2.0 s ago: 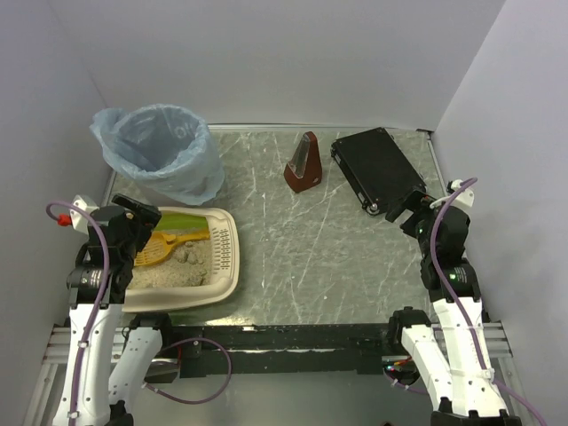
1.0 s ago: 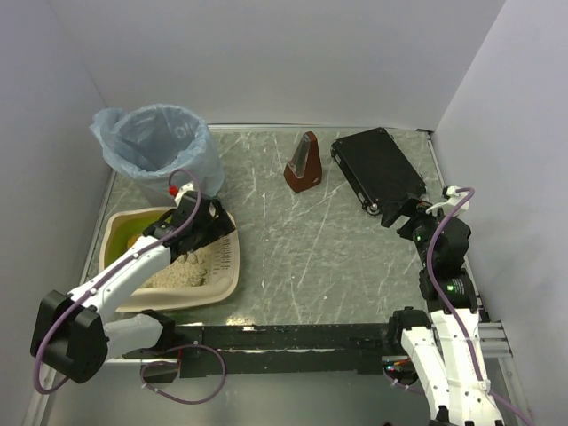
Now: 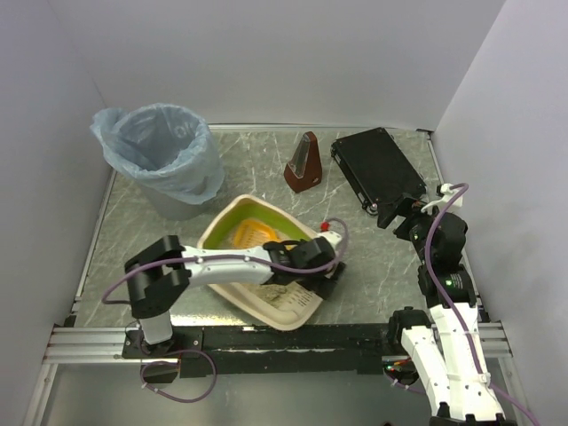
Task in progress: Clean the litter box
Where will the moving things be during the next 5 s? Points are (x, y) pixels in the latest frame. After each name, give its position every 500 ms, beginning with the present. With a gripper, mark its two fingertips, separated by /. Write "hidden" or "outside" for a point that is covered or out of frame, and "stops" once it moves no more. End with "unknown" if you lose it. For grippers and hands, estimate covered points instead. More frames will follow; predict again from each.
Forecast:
beige and green litter box: (269, 261) (275, 262) (276, 261) (282, 255) (291, 247) (299, 239) stops
orange slotted litter scoop: (264, 241) (274, 242) (276, 241) (284, 237) (296, 233) (307, 228) (308, 228) (307, 228) (301, 218) (299, 216) (301, 221)
robot's left gripper: (306, 274)/(331, 290) (295, 246)/(326, 258) (211, 274)/(239, 259) (222, 252)/(239, 244) (234, 223)/(250, 219) (244, 209)/(262, 207) (235, 198)/(264, 193) (227, 207)/(255, 205) (237, 213)/(263, 212) (254, 206)/(280, 203) (266, 210)/(289, 211)
robot's right gripper: (380, 205)/(407, 214) (361, 211)/(388, 213) (286, 244)/(304, 220) (282, 253)/(296, 229) (298, 238)/(317, 223) (306, 233)/(323, 226) (312, 236)/(325, 233) (316, 230)/(319, 229) (308, 222)/(312, 221) (307, 228)/(311, 225) (312, 231)/(314, 227)

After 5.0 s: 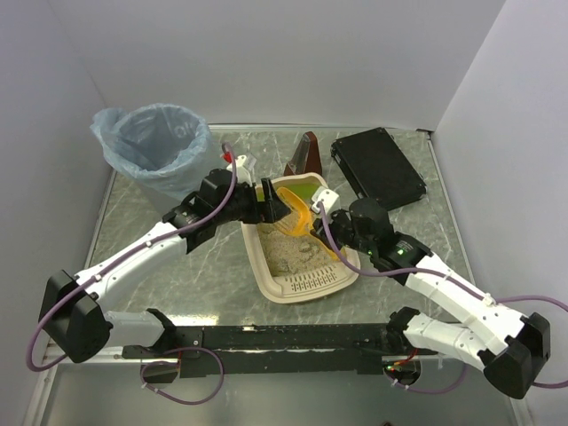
orange slotted litter scoop: (301, 221) (296, 230) (291, 218) (288, 201) (287, 200) (287, 201) (288, 202) (301, 199) (322, 207) (324, 212) (317, 210)
robot's left gripper: (266, 210)/(289, 211) (276, 213)/(279, 214) (271, 203)/(272, 203) (264, 188)/(264, 188) (263, 187)/(263, 187) (265, 187)/(265, 187) (266, 188)/(266, 188) (254, 193)/(268, 185) (234, 218)/(259, 208) (235, 226)/(262, 218) (237, 236)/(264, 226)
robot's right gripper: (312, 231)/(314, 227) (308, 238)/(310, 234) (312, 227)/(337, 209) (327, 204)/(348, 204) (322, 207)/(335, 205) (323, 208)/(331, 205) (328, 208)/(330, 207) (336, 207)/(338, 206) (346, 217)/(351, 218) (331, 206)/(336, 208) (322, 206)/(327, 207)

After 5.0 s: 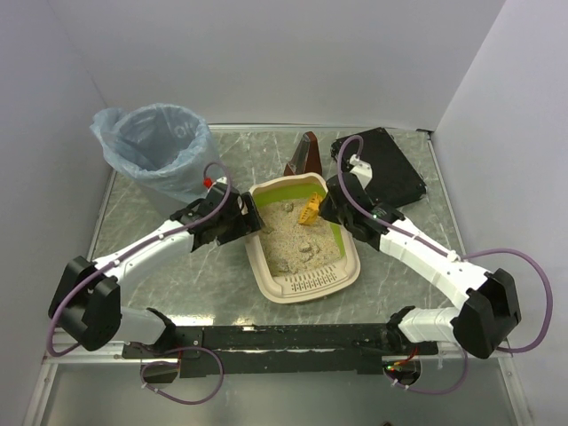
orange slotted litter scoop: (318, 209) (302, 212) (297, 215) (298, 217) (307, 216) (304, 213) (310, 214) (321, 228) (305, 220) stops
robot's left gripper: (237, 236)/(264, 226) (244, 236)/(269, 225) (248, 238)/(268, 229) (248, 237)/(267, 229) (247, 235)/(266, 228) (247, 228)/(267, 223) (252, 221)/(273, 219) (254, 220)/(276, 219) (251, 216)/(272, 215) (251, 218)/(273, 215) (245, 231)/(263, 226)
robot's right gripper: (322, 206)/(327, 207) (307, 211)/(312, 212) (310, 222)/(314, 224) (310, 228)/(313, 230) (320, 221)/(324, 224) (316, 220)/(320, 223) (326, 226)/(330, 229) (335, 240)/(339, 242) (319, 236)/(322, 239) (322, 236)/(324, 237) (326, 241)/(329, 242)

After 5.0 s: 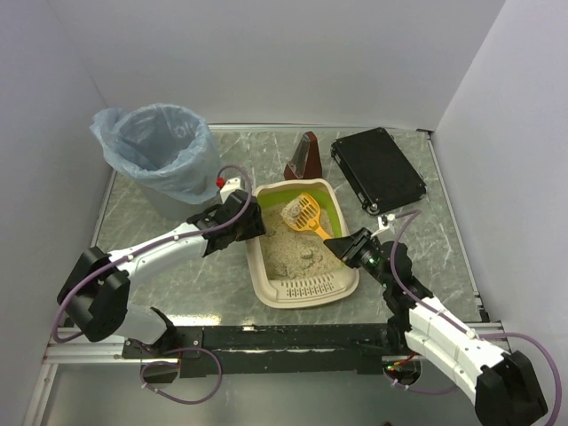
trash bin with blue liner: (163, 160) (163, 160) (163, 160) (163, 160) (163, 160) (163, 160) (163, 160) (163, 160) (163, 160) (168, 173) (186, 185)
grey litter clump: (292, 211) (289, 219) (292, 224) (295, 223) (297, 221) (298, 225) (298, 222) (297, 222) (297, 225) stops
robot's left gripper: (245, 230)/(264, 225) (244, 230)/(260, 226) (247, 210)/(273, 202) (241, 209)/(266, 200) (236, 213)/(262, 204) (227, 223)/(255, 213) (196, 117)/(231, 109) (189, 139)/(220, 137) (195, 146)/(215, 146) (205, 152)/(208, 152) (228, 176)/(232, 176)
robot's right gripper: (326, 240)/(328, 242) (329, 245)/(330, 247) (335, 245)/(336, 247) (341, 243)/(342, 245) (344, 241)/(345, 242) (343, 241)/(344, 243) (344, 236)/(345, 238) (343, 238)/(344, 240) stops

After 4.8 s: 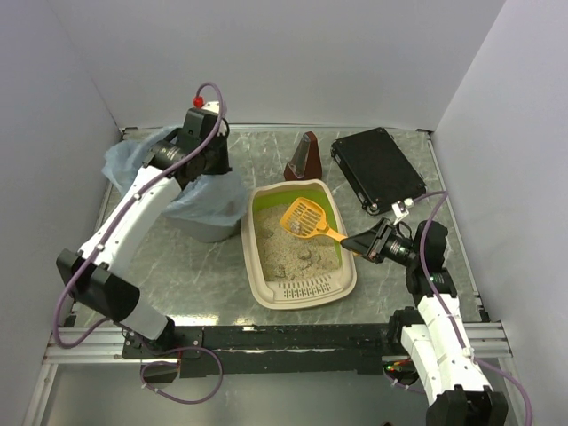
orange slotted litter scoop: (313, 225) (315, 227) (314, 228) (312, 212) (292, 181) (242, 154) (219, 157) (259, 167) (317, 175) (324, 213) (314, 232)
grey litter clump: (295, 226) (297, 228) (295, 230) (291, 214) (269, 184) (221, 162) (194, 187) hidden hidden hidden hidden
robot's left gripper: (223, 165)/(227, 165) (220, 183)/(243, 182) (221, 167)/(255, 166) (181, 179)/(214, 168) (176, 199)/(209, 187) (174, 206)/(205, 194) (197, 231)/(224, 224) (211, 248)/(236, 240) (233, 256)/(258, 248) (230, 260)/(259, 253) (223, 274)/(249, 264)
robot's right gripper: (342, 240)/(343, 242) (343, 242)/(345, 244) (343, 244)/(344, 245) (342, 236)/(343, 238) (333, 200)/(333, 202) (272, 154)/(275, 155) (237, 172)/(241, 169) (246, 161)/(252, 157) (339, 189)/(344, 189) (332, 225)/(337, 226) (331, 232)/(336, 233)

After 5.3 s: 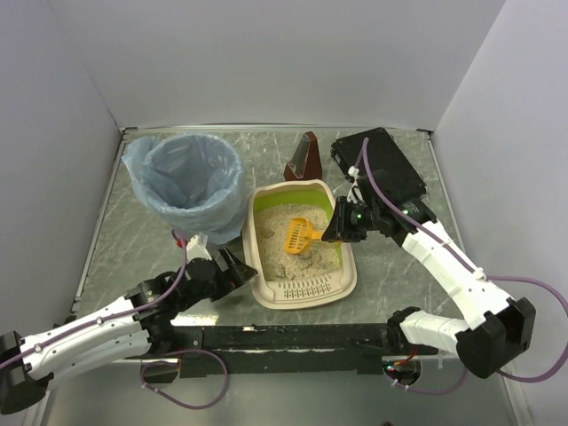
orange slotted litter scoop: (310, 235) (307, 239) (308, 238) (309, 237) (310, 237) (311, 236) (312, 235) (312, 236) (310, 235) (302, 229) (298, 227)
trash bin with blue liner: (189, 188) (189, 188) (189, 188) (199, 171) (205, 162) (208, 159) stops
robot's left gripper: (234, 283)/(256, 271) (222, 266)/(243, 251) (183, 285)/(202, 260) (175, 255)/(192, 229) (189, 230)/(209, 209) (226, 260)/(250, 248) (232, 235)/(263, 229) (248, 228)/(268, 227) (255, 223)/(258, 224) (264, 218)/(267, 219) (263, 219)/(266, 219)
robot's right gripper: (324, 238)/(328, 239) (324, 242)/(329, 243) (325, 239)/(329, 240) (326, 238)/(331, 240) (327, 238)/(331, 239) (327, 237)/(331, 238) (329, 239)/(333, 239) (329, 241)/(334, 242) (330, 242)/(334, 243) (318, 233)/(321, 236) (313, 232)/(315, 235)

